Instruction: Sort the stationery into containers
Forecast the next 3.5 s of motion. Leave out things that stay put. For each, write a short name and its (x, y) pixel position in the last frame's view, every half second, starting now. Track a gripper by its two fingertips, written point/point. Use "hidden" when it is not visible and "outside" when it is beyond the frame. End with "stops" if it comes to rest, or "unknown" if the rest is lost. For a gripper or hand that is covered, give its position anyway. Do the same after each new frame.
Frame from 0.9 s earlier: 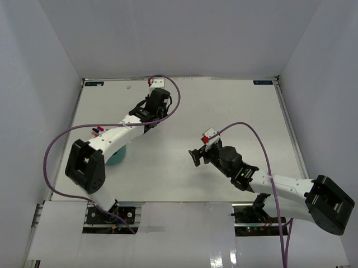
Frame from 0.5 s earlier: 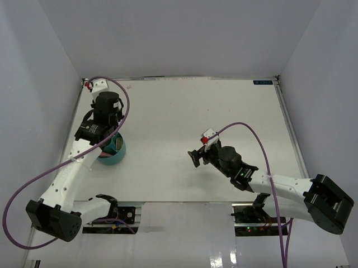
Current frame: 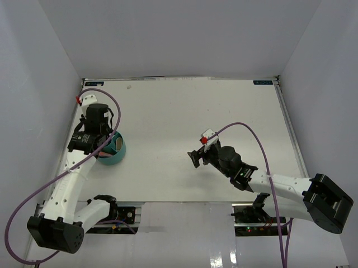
robot's left gripper: (97, 128)/(102, 126) (97, 132)/(102, 130) (95, 134)/(105, 130) (91, 132)/(109, 124) (78, 137)/(99, 129) (78, 150)/(99, 143) (79, 151)/(100, 144) (81, 153)/(102, 147)
robot's right gripper: (188, 152)/(202, 140) (188, 152)/(201, 141) (188, 152)/(201, 141) (191, 148)/(206, 137) (218, 135)/(237, 127) (244, 143)/(263, 137) stops

